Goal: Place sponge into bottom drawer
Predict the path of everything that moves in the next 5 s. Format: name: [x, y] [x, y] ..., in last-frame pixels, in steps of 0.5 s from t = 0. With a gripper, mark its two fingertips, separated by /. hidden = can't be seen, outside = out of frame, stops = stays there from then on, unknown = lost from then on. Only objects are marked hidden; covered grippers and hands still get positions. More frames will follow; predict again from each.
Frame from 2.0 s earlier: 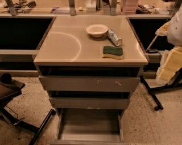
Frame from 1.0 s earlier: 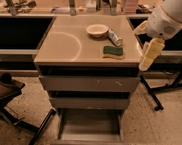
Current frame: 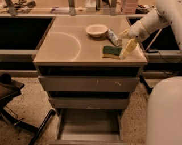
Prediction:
robot gripper with yellow fingers: [121, 58]/[117, 37] [124, 60]/[121, 40] [126, 62]/[124, 43] [122, 64]/[120, 44] [122, 64]/[119, 44] [121, 65]/[118, 44] [117, 62]/[112, 42] [112, 58]/[108, 34] [114, 56]/[110, 31] [118, 58]/[115, 34] [121, 62]/[119, 41]

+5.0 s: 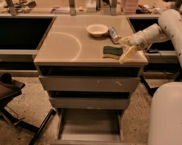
green and yellow sponge: [113, 52] [113, 52] [112, 52] [112, 52] [112, 52] [112, 52] [114, 54] [118, 52] [125, 52] [129, 55] [129, 59]
robot gripper with yellow fingers: [121, 62]/[119, 41] [119, 61]/[118, 42] [117, 59]/[117, 45] [116, 57]/[116, 46] [116, 57]/[116, 46] [115, 57]/[116, 46] [117, 59]/[118, 48] [121, 58]/[122, 46] [130, 60]/[129, 44] [135, 65]/[133, 45] [134, 69]/[132, 50]

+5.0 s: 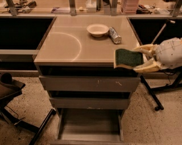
green and yellow sponge: [129, 59] [135, 81] [134, 92] [132, 94] [125, 101] [111, 112] [103, 117] [102, 120] [106, 122] [109, 127] [108, 129]
robot gripper with yellow fingers: [134, 69]/[132, 50] [138, 92]/[139, 73] [137, 103]/[138, 86] [134, 105]/[136, 88] [127, 111]/[130, 95] [111, 121]/[116, 108] [102, 124]/[107, 114] [101, 126]/[107, 117] [104, 129]/[111, 121] [107, 133]/[114, 127] [106, 135]/[113, 128]

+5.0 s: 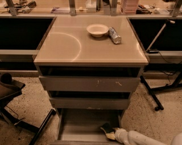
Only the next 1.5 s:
green and yellow sponge: [108, 129] [107, 131] [105, 133] [105, 134]
robot gripper with yellow fingers: [106, 135]/[113, 128] [106, 136]/[112, 129] [105, 138]/[112, 130] [105, 138]/[111, 131]

